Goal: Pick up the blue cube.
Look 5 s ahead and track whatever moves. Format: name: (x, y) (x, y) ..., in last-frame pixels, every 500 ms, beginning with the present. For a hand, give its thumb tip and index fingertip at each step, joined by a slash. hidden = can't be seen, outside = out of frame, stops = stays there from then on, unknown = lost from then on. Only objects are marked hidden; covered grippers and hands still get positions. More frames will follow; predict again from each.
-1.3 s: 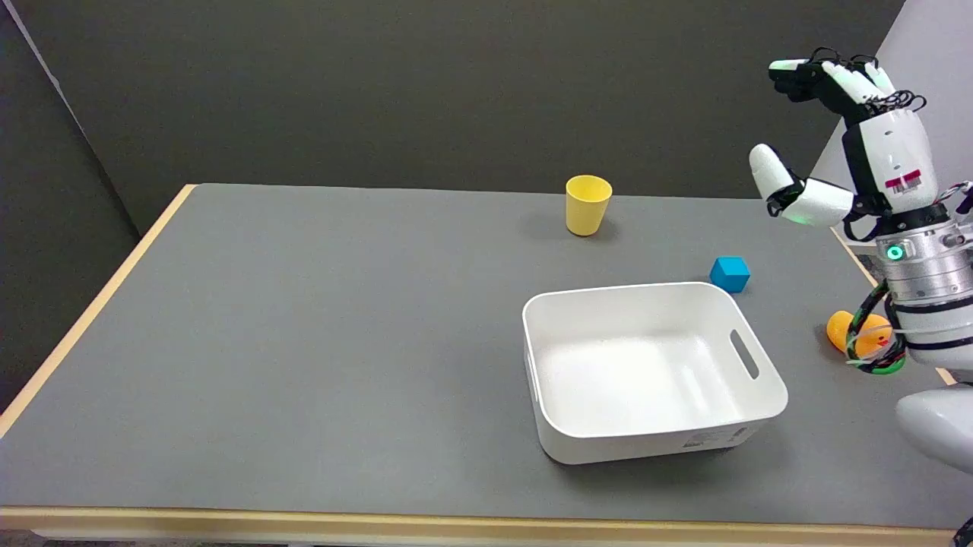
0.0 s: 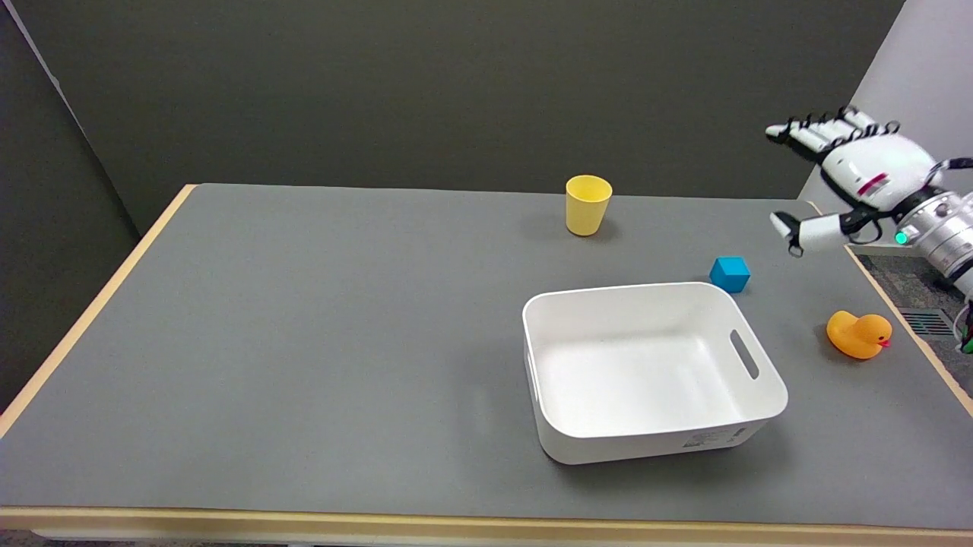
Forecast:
blue cube: (730, 275) (730, 275) (730, 275) (730, 275) (730, 275) (730, 275) (730, 275) (738, 273) (747, 271) stops
white five-fingered robot hand: (772, 216)/(766, 131) (765, 261)/(757, 177) (752, 276)/(743, 200) (742, 285)/(734, 216) (735, 294)/(729, 230) (731, 295)/(723, 240) (724, 291)/(718, 250) (719, 286)/(715, 255) (716, 283)/(710, 246) (716, 282)/(711, 227) (730, 284)/(732, 231)

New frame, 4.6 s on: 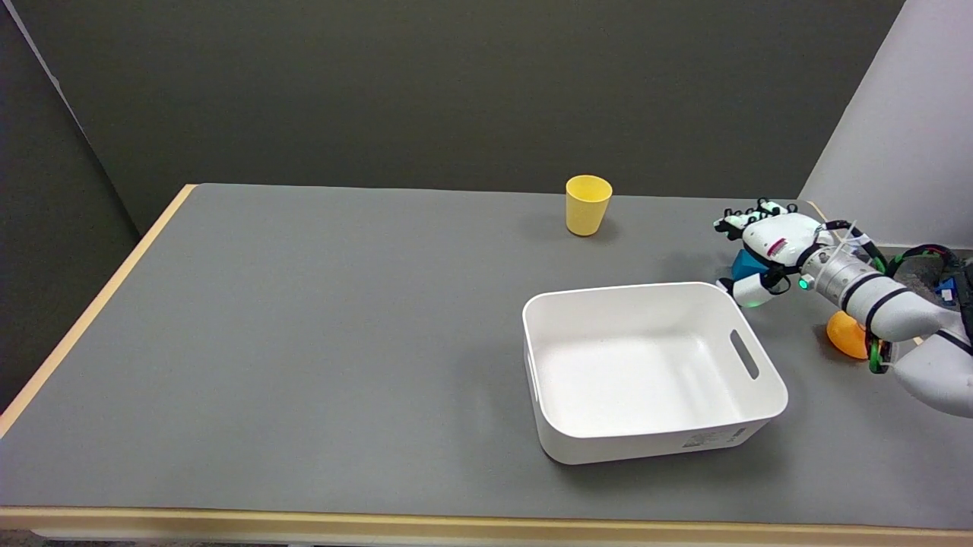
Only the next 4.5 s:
blue cube: (750, 267) (750, 267) (750, 267) (747, 267) (730, 261) (724, 258) stops
white five-fingered robot hand: (716, 281)/(715, 225) (734, 285)/(736, 232) (749, 286)/(755, 246) (756, 284)/(765, 255) (752, 288)/(759, 255) (745, 285)/(753, 245) (733, 275)/(743, 234) (721, 268)/(731, 230) (716, 267)/(729, 240) (711, 273)/(727, 240)

